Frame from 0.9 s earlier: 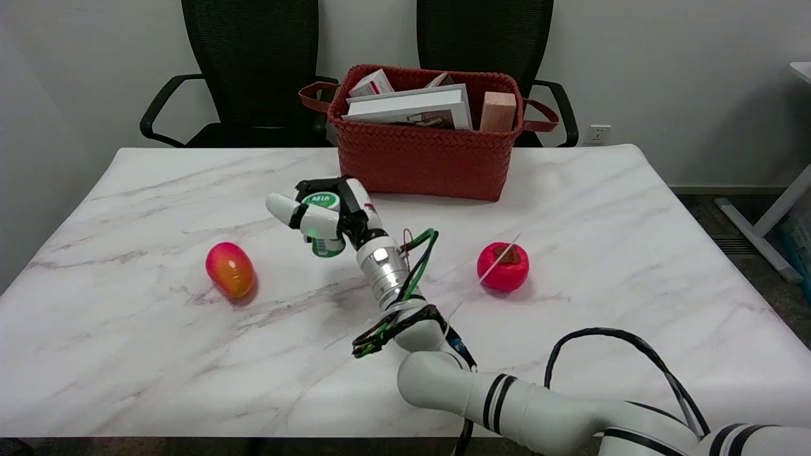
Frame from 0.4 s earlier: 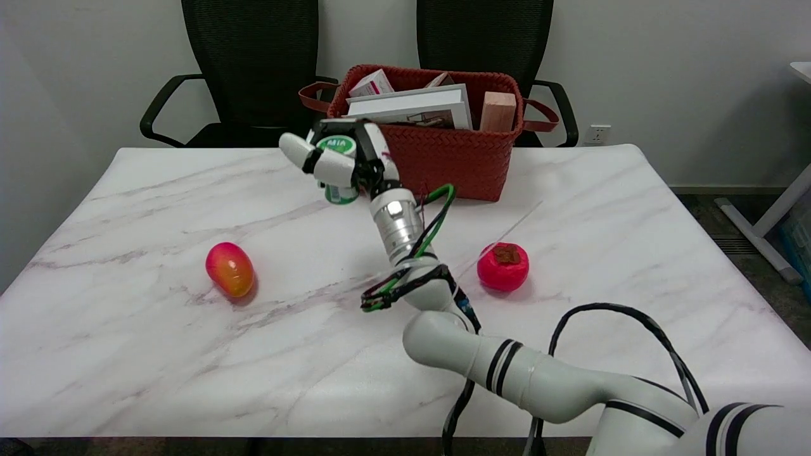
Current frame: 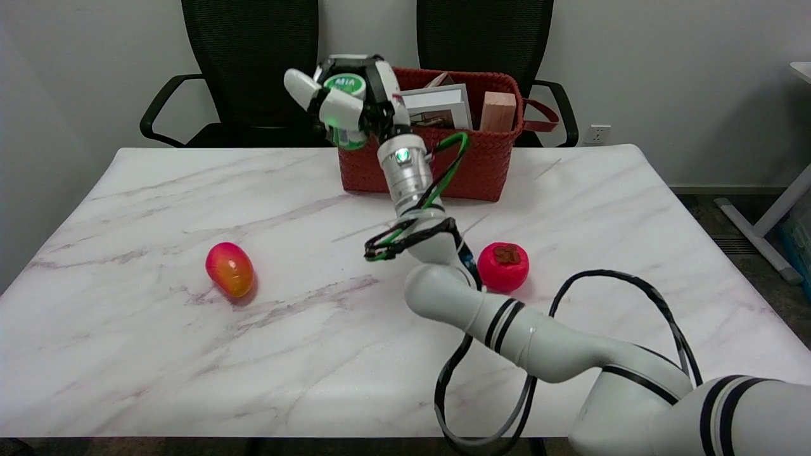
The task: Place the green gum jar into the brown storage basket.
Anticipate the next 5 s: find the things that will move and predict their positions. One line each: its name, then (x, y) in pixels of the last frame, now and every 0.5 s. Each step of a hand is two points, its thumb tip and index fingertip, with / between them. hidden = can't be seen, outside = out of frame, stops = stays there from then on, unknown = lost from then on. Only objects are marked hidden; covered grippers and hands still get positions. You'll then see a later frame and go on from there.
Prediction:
green gum jar: (347, 111) (365, 43) (389, 20) (429, 15) (479, 31) (501, 58) (508, 81) (503, 98) (498, 132) stops
white five-fingered robot hand: (289, 79)/(319, 70) (304, 8)/(337, 0) outside outside (444, 8)/(475, 1) (459, 30)/(488, 26) (469, 52)/(496, 49) (464, 65)/(490, 62) (447, 63)/(518, 42) (457, 44)/(540, 8) (487, 33)/(568, 0)

